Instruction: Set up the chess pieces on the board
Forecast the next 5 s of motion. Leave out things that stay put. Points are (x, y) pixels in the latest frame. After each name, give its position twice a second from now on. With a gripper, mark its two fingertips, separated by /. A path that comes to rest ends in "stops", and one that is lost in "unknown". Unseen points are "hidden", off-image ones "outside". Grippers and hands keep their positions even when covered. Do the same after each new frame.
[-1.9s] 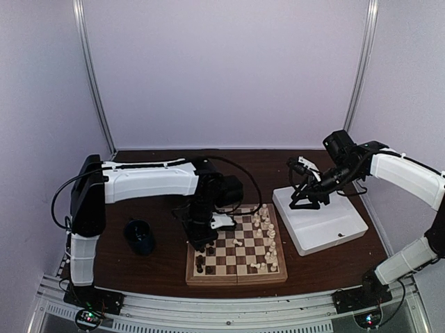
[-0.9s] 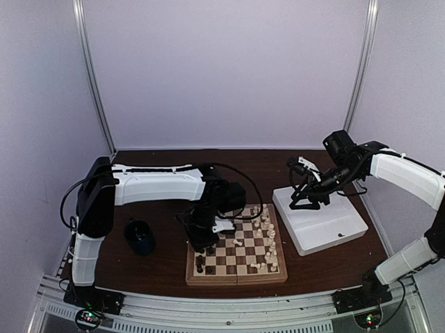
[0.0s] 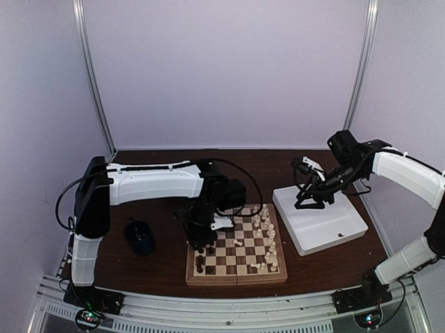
white plastic tray: (320, 218) (320, 219) (321, 221) (322, 221) (321, 220) (322, 221) (322, 222) (322, 220) (330, 226) stops
black pawn: (341, 235) hidden hidden (343, 239) (341, 238) (341, 240) (343, 240) (341, 240) (346, 247) stops
robot's left gripper: (193, 243)/(195, 250) (224, 205)/(230, 214) (237, 183)/(245, 189) (237, 182)/(245, 187) (237, 184)/(244, 189) (237, 188)/(244, 193) (235, 197)/(241, 201) stops
robot's right gripper: (296, 206)/(298, 198) (322, 222)/(323, 214) (323, 252)/(321, 241) (307, 242)/(306, 232) (316, 245)/(315, 236) (315, 238)/(314, 230) (312, 231)/(312, 222) (312, 227)/(313, 222) (323, 239)/(323, 238) (323, 234)/(322, 226) (349, 248)/(350, 240)

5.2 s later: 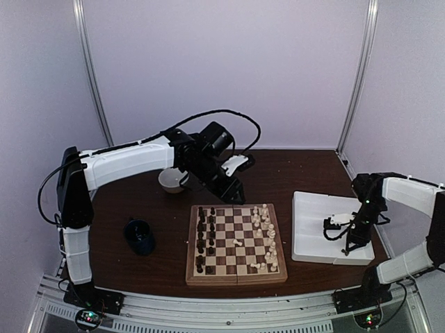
robot's left gripper: (237, 199)/(244, 203) (237, 201)/(243, 205) (239, 200)/(245, 204) (266, 170)/(273, 171) (284, 176)/(290, 173) (283, 176)/(285, 174) (282, 176)/(284, 175) (264, 185)/(266, 185) (231, 229)/(232, 231) (213, 249)/(213, 251) (217, 251)/(217, 254)
robot's right gripper: (348, 250)/(349, 242) (345, 257)/(346, 250) (346, 253)/(346, 250) (324, 204)/(324, 201) (296, 190)/(296, 187) (283, 183)/(284, 180) (283, 183)/(284, 179) (292, 195)/(294, 186) (302, 216)/(305, 207) (304, 212)/(308, 202) (305, 212)/(309, 201)

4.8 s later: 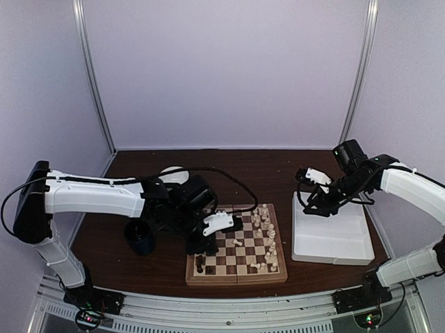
white pawn: (237, 242) hidden hidden hidden hidden (237, 242) (238, 243) (239, 241) (247, 224) (254, 207) (260, 194)
robot's left gripper: (216, 249)/(217, 251) (217, 257)/(218, 259) (216, 259)/(216, 261) (214, 258)/(214, 264) (226, 239)/(228, 249) (242, 234)/(242, 244) (237, 239)/(237, 249) (236, 241)/(236, 244) (254, 198)/(255, 201) (258, 196)/(260, 199) (258, 197)/(260, 200)
robot's right gripper: (305, 212)/(309, 201) (304, 213)/(308, 202) (304, 213)/(308, 203) (304, 214)/(307, 204) (303, 214)/(307, 204) (304, 212)/(308, 201) (304, 213)/(308, 201) (303, 213)/(307, 202) (281, 191)/(282, 185) (266, 192)/(267, 190) (263, 193)/(264, 191)

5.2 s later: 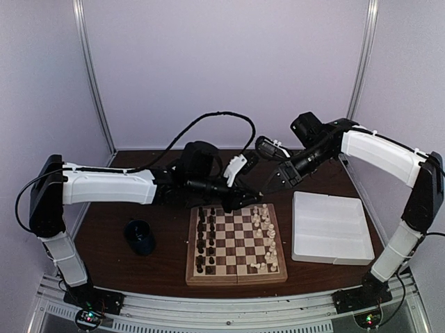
white pawn: (260, 194) (260, 194) (257, 213) hidden hidden (259, 241) (259, 241) (259, 241) (259, 241) hidden hidden
robot's left gripper: (259, 197)/(260, 199) (259, 194)/(261, 198) (211, 182)/(231, 202) (179, 173)/(202, 187) (179, 176)/(202, 189) (181, 178)/(203, 191) (182, 180)/(203, 193) (212, 222)/(218, 236) (250, 251)/(251, 264) (252, 258)/(252, 269) (252, 264)/(251, 267)
robot's right gripper: (262, 192)/(263, 191) (261, 192)/(262, 192) (259, 212)/(259, 210) (260, 237)/(260, 234) (260, 240)/(260, 236) (259, 241)/(259, 237) (258, 242)/(258, 234) (285, 211)/(287, 200) (295, 208)/(298, 198) stops

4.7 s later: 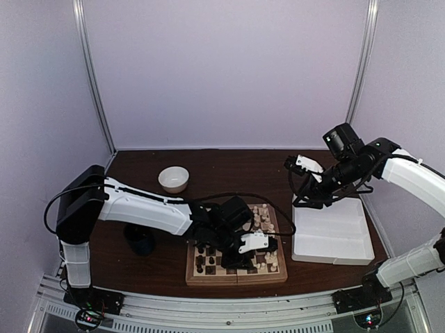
white pawn: (255, 266) (257, 266) (253, 268) (251, 261) (249, 251) (252, 220) (255, 209) (255, 206) (255, 197) (257, 190) (258, 188)
robot's left gripper: (252, 259)/(252, 269) (251, 266)/(251, 268) (246, 268)/(246, 270) (244, 264)/(244, 266) (245, 255)/(245, 257) (242, 227)/(243, 229) (252, 213)/(253, 214) (253, 213)/(254, 214) (237, 207)/(245, 215) (253, 188)/(257, 192) (255, 190)/(256, 191)
robot's right gripper: (294, 205)/(298, 195) (293, 206)/(296, 197) (291, 216)/(292, 207) (280, 249)/(279, 241) (281, 240)/(280, 233) (282, 213)/(281, 206) (265, 209)/(264, 204) (260, 210)/(260, 208) (260, 197)/(259, 198) (260, 191)/(259, 191) (261, 189)/(260, 190)

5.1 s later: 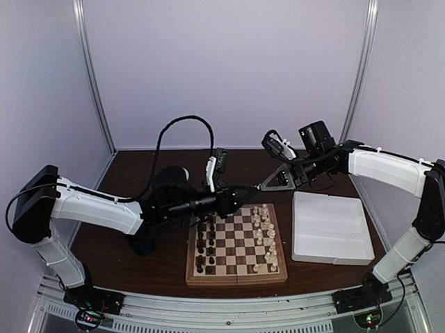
white pawn: (258, 187) (266, 180) hidden hidden hidden hidden hidden hidden hidden hidden hidden
robot's left gripper: (255, 189)/(256, 190) (260, 181)/(261, 182) (254, 227)/(255, 229) (259, 244)/(259, 246) (259, 247)/(260, 249) (259, 248)/(259, 250) (259, 248)/(260, 250) (258, 247)/(259, 252) (258, 246)/(260, 252) (241, 254)/(242, 257) (248, 263)/(248, 263)
robot's right gripper: (261, 189)/(260, 190) (303, 181)/(303, 179) (314, 194)/(318, 190) (316, 195)/(322, 190) stops

